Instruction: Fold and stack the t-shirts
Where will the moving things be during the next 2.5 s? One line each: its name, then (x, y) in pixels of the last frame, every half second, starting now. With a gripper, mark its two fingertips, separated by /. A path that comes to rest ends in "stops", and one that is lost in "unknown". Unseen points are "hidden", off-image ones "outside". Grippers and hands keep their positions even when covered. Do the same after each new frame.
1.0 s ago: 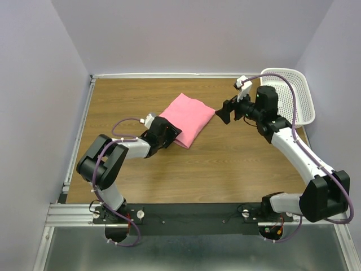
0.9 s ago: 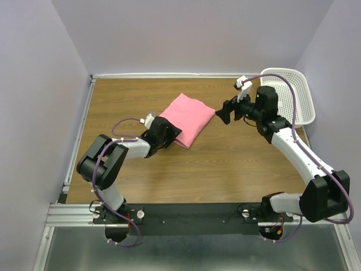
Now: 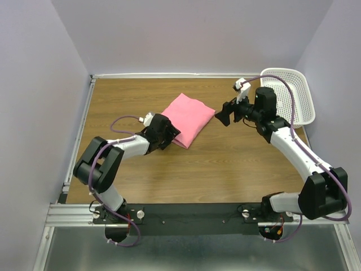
folded pink t-shirt: (187, 120) (172, 119) (129, 114) (118, 116) stops
robot's left gripper: (170, 141)/(179, 132) (152, 127)/(152, 127) (109, 119)/(109, 119) (89, 121)/(96, 119) (88, 98)/(95, 96) (114, 108)/(134, 111)
robot's right gripper: (216, 115)/(228, 105) (217, 115)/(230, 105) (220, 114)/(232, 105) (220, 115)/(231, 106) (219, 122)/(228, 111) (249, 104)/(270, 104)

